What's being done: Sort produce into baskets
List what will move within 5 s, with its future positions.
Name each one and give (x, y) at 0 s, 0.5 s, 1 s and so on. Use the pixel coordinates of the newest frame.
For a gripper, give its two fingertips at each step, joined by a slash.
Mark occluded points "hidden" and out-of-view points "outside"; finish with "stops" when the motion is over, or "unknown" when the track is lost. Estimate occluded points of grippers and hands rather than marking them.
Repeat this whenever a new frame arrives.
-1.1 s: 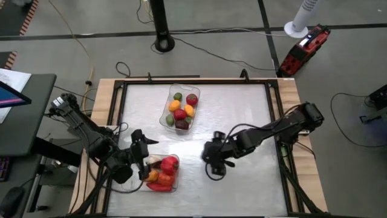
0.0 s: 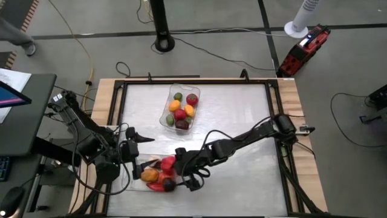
robot's left gripper: (155, 140)/(158, 159) (148, 137)/(152, 155) (146, 132)/(148, 148) (146, 134)/(145, 149) (144, 124)/(145, 136) (147, 118)/(148, 127) (150, 120)/(151, 129) (151, 127)/(150, 137) stops
robot's right gripper: (176, 185)/(170, 167) (193, 165)/(191, 146) (209, 142)/(211, 125) (226, 130)/(230, 115) (238, 126)/(241, 111) (249, 120)/(251, 106) (245, 124)/(247, 110) (243, 122)/(246, 110) stops

